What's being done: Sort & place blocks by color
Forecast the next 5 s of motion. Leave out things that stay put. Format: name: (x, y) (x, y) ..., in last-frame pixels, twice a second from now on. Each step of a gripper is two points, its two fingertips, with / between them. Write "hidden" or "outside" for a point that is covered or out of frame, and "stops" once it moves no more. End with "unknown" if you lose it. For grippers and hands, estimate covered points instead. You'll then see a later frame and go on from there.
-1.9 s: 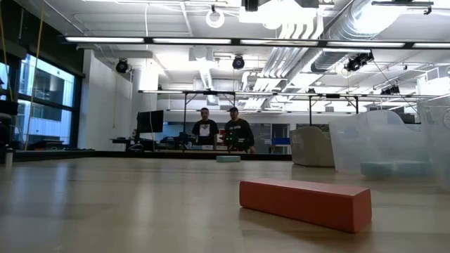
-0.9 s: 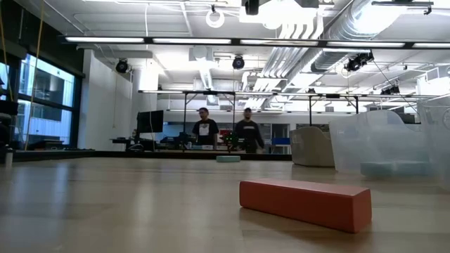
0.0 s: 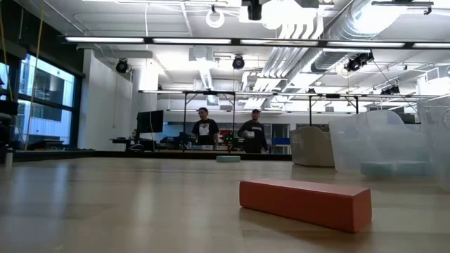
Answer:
teal block: hidden hidden (281, 39) (319, 49) (373, 73) (397, 108) (400, 134) (401, 148) stops
robot's left gripper: outside (213, 3)/outside (207, 16)/(209, 12) (201, 26)/(203, 22) (195, 33)/(197, 29) (195, 33)/(197, 29) (195, 33)/(197, 29) (195, 34)/(197, 29) (194, 34)/(198, 29) (187, 38)/(190, 33) (164, 39)/(167, 33)
robot's right gripper: outside outside/(226, 4) (257, 29)/(263, 40) (310, 56)/(317, 60) (359, 80)/(364, 80) (383, 117)/(389, 116) (391, 149)/(399, 148) (391, 153)/(400, 152) (397, 150)/(411, 150) (371, 121)/(386, 123) (343, 91)/(360, 98)

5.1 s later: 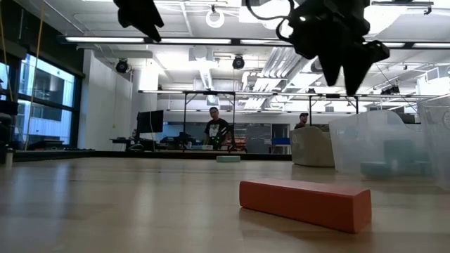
robot's left gripper: (161, 37)/(163, 30) (143, 31)/(146, 15) (129, 24)/(132, 5) (85, 28)/(89, 10) (67, 15)/outside (62, 11)/outside (66, 12)/outside (67, 12)/outside stops
robot's right gripper: (334, 87)/(352, 96) (264, 51)/(278, 74) outside outside outside/(241, 11) outside/(267, 45) outside (242, 8)/(265, 47) (259, 90)/(287, 113) (278, 158)/(308, 166) (320, 237)/(350, 224)

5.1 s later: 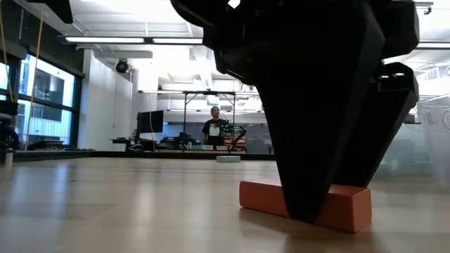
red rectangular block: (305, 204) (308, 200) (319, 129) (344, 64) (384, 57) (446, 71) hidden hidden hidden hidden hidden
robot's left gripper: (70, 13)/outside (70, 13)/outside (74, 14)/outside (74, 14)/outside (77, 22)/(79, 4) (78, 27)/(81, 9) stops
robot's right gripper: (323, 243)/(355, 228) (338, 234)/(351, 228) (328, 138)/(337, 140) (354, 69)/(359, 71) (391, 62)/(395, 61) outside outside outside outside outside outside

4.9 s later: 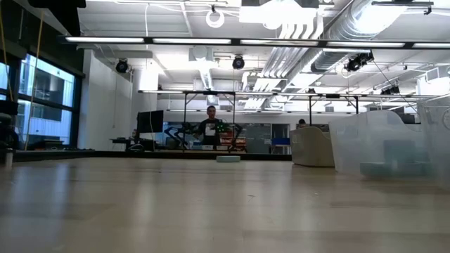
robot's left gripper: (79, 28)/(83, 11) (71, 33)/(76, 18) (84, 48)/(91, 39) (110, 59)/(118, 53) (153, 62)/(162, 55) (167, 61)/(174, 56) (183, 81)/(191, 77) (203, 120)/(212, 115) (218, 128)/(226, 125) (216, 149)/(224, 148) (220, 154)/(228, 153)
robot's right gripper: outside outside (448, 40)/outside (366, 32)/(384, 42) (323, 57)/(341, 62) (296, 62)/(314, 68) (275, 66)/(291, 73) (275, 70)/(290, 76) stops

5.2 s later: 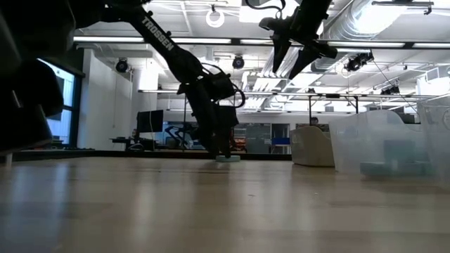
teal block: (228, 159) (228, 159) (227, 159) (226, 153) (226, 140) (225, 118) (223, 67) (231, 54) (236, 47) (240, 44) (250, 52)
robot's left gripper: (219, 158)/(226, 158) (218, 158)/(225, 159) (220, 158)/(223, 159) (217, 160)/(217, 160) (215, 155)/(215, 155) (219, 120)/(219, 120) (217, 70)/(217, 70) (223, 57)/(223, 57) (233, 46)/(233, 46) (233, 46)/(233, 46) (230, 48)/(233, 48)
robot's right gripper: (275, 73)/(289, 79) (274, 73)/(289, 79) (272, 72)/(287, 78) (272, 72)/(287, 78) (271, 71)/(285, 78) (250, 56)/(262, 67) (236, 38)/(245, 53) (236, 37)/(244, 51) (238, 40)/(246, 54) (240, 42)/(241, 45) (244, 49)/(246, 52)

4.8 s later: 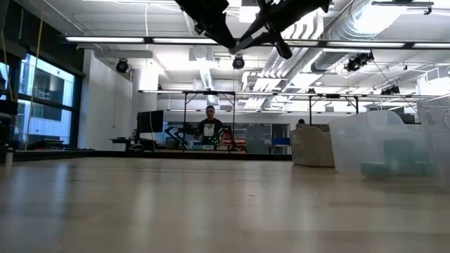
teal block: (241, 45) (263, 61) (303, 68) (363, 59) (378, 103) (377, 132) (375, 147) (376, 152) stops
robot's left gripper: (232, 46)/(233, 47) (218, 49)/(222, 48) (207, 40)/(210, 38) (190, 50)/(192, 48) (189, 51)/(193, 48) (175, 57)/(181, 53) (158, 59)/(163, 55) (128, 57)/(133, 54) (91, 61)/(89, 56) (32, 66)/(10, 57) outside
robot's right gripper: (240, 42)/(241, 45) (256, 59)/(258, 61) (297, 69)/(301, 70) (356, 59)/(360, 60) (371, 98)/(374, 98) (369, 137)/(372, 137) (365, 140)/(371, 141) (355, 117)/(364, 120) (357, 106)/(365, 107) stops

